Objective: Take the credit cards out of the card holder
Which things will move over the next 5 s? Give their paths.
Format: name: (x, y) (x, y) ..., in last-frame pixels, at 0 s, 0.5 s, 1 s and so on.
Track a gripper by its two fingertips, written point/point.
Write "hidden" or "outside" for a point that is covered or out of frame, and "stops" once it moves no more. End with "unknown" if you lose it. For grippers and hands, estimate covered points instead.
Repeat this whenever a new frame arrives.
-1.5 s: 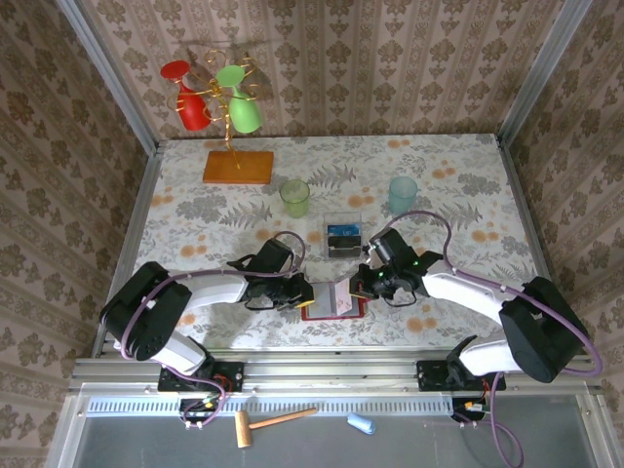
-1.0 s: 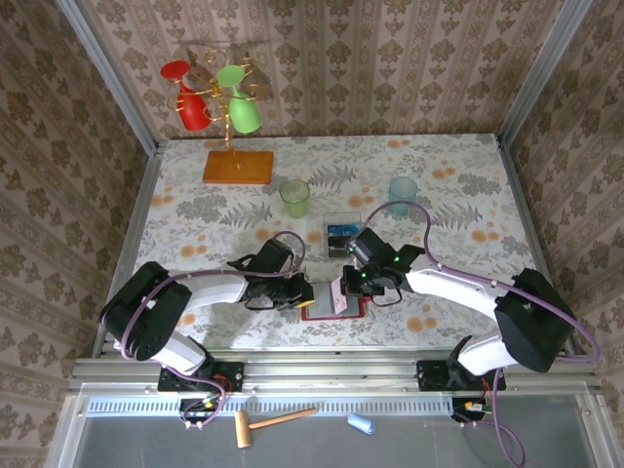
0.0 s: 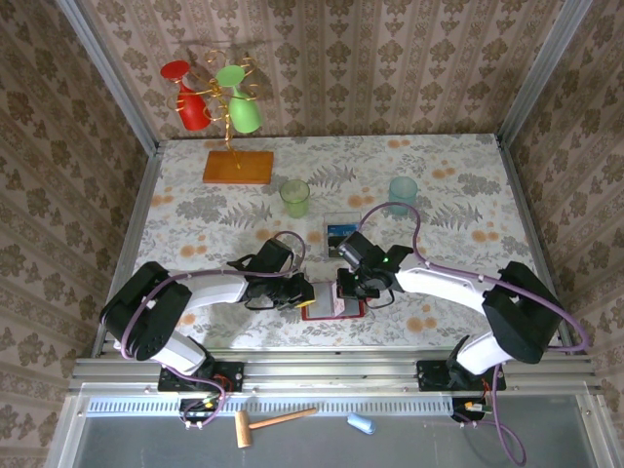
pale pink card: (339, 299) (341, 270) (343, 240) (344, 220) stops
robot's left gripper: (311, 300)/(314, 299) (310, 295)/(314, 293) (303, 293)/(308, 291) (296, 291)/(300, 288) (290, 293)/(295, 290) stops
robot's right gripper: (342, 293)/(342, 293) (348, 274)/(348, 274) (349, 248)/(349, 248) (348, 210)/(348, 210) (344, 210)/(344, 210) (344, 223)/(344, 218) (343, 205)/(345, 197) (344, 227)/(344, 227) (345, 226)/(345, 226) (343, 208)/(343, 208) (344, 203)/(344, 203)

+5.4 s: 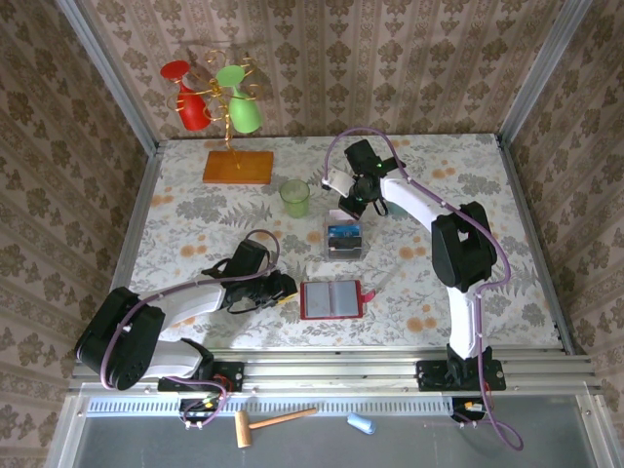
robot's left gripper: (291, 294)/(297, 291) (294, 291)/(298, 288) (301, 289)/(302, 289) (302, 296)/(302, 296) (301, 297)/(302, 297) (301, 299)/(301, 298) (302, 299)/(302, 299) (301, 296)/(303, 295) (310, 294)/(317, 291) stops
robot's right gripper: (344, 206)/(344, 206) (340, 205)/(340, 205) (333, 258)/(333, 258) (329, 283)/(331, 283) (319, 296)/(324, 297) (319, 298)/(328, 300) (325, 297)/(333, 299) (326, 296)/(333, 299) stops

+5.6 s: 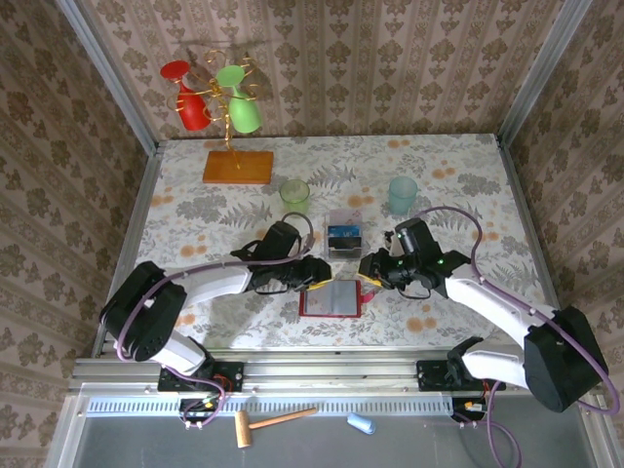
robot's left gripper: (326, 281)/(332, 277) (342, 286)/(350, 282) (346, 287)/(356, 282) (330, 265)/(338, 261) (312, 284)/(316, 282) (309, 290)/(313, 288) (309, 292)/(313, 290) (308, 294)/(312, 291) (306, 297)/(310, 294) (306, 297)/(311, 294) (310, 287)/(314, 285)
robot's right gripper: (358, 271)/(365, 276) (363, 275)/(370, 279) (364, 273)/(372, 278) (360, 276)/(365, 280) (333, 290)/(336, 291) (325, 294)/(329, 296) (324, 295)/(329, 297) (326, 296)/(331, 299) (329, 296)/(335, 298) (332, 296)/(338, 298) (333, 290)/(338, 292)

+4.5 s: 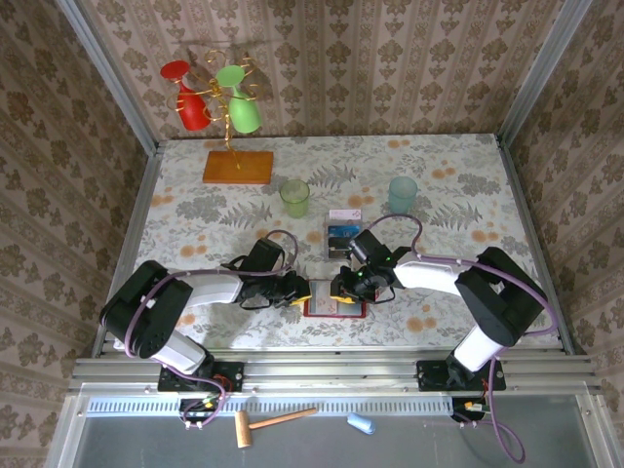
pale pink card: (327, 297) (326, 297) (326, 297) (326, 297) (327, 297) (329, 296) (337, 294) (343, 291) (354, 271) (350, 247) (348, 221)
robot's left gripper: (306, 297)/(311, 294) (310, 287)/(314, 285) (316, 295)/(318, 294) (315, 297)/(317, 296) (316, 297)/(317, 296) (315, 296)/(317, 296) (315, 297)/(317, 296) (313, 297)/(316, 296) (310, 297)/(314, 295) (306, 289)/(311, 287) (290, 288)/(295, 285)
robot's right gripper: (332, 296)/(338, 298) (333, 290)/(338, 292) (334, 292)/(339, 294) (333, 294)/(338, 296) (333, 295)/(336, 296) (338, 292)/(339, 293) (344, 291)/(346, 292) (350, 285)/(350, 285) (356, 267)/(356, 267) (354, 241)/(354, 241) (350, 212)/(350, 212)

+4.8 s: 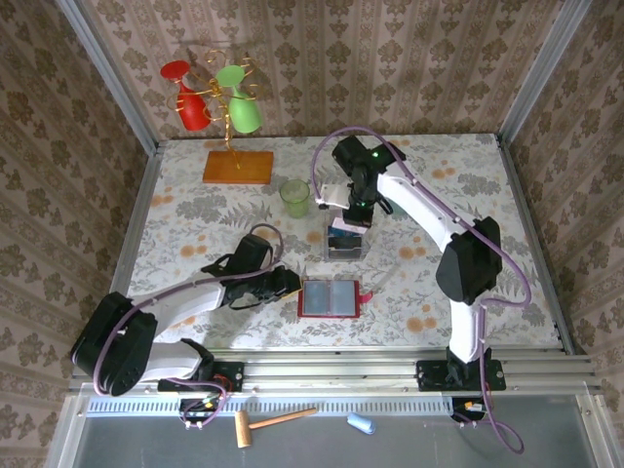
pale pink card: (349, 226) (346, 214) stops
robot's left gripper: (296, 289)/(301, 286) (287, 287)/(292, 284) (284, 288)/(289, 285) (282, 289)/(288, 285) (284, 292)/(290, 289) (290, 288)/(294, 285) (301, 290)/(303, 290) (302, 298)/(302, 297) stops
robot's right gripper: (352, 221)/(352, 221) (348, 209)/(348, 209) (348, 212)/(348, 212) (347, 222)/(347, 217) (355, 204)/(356, 195) (351, 225)/(357, 214) (344, 240)/(352, 238) (336, 266)/(342, 267) (321, 285)/(328, 287) (312, 293)/(322, 296) (315, 295)/(325, 298)

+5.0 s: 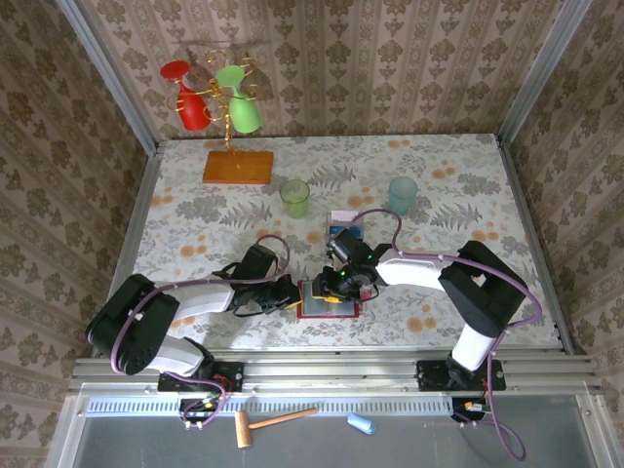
robot's left gripper: (300, 299)/(301, 299) (299, 300)/(300, 300) (299, 301)/(300, 300) (299, 301)/(299, 300) (301, 290)/(304, 288) (305, 296)/(310, 293) (311, 295)/(315, 293) (317, 287)/(321, 284) (337, 289)/(345, 284) (342, 284)/(351, 279) (314, 283)/(321, 280)
robot's right gripper: (315, 296)/(325, 298) (317, 295)/(327, 297) (310, 297)/(319, 299) (316, 298)/(326, 300) (318, 296)/(326, 300) (319, 295)/(326, 299) (319, 294)/(326, 299) (332, 282)/(340, 287) (353, 272)/(363, 277) (357, 272)/(366, 277) (341, 285)/(349, 289)

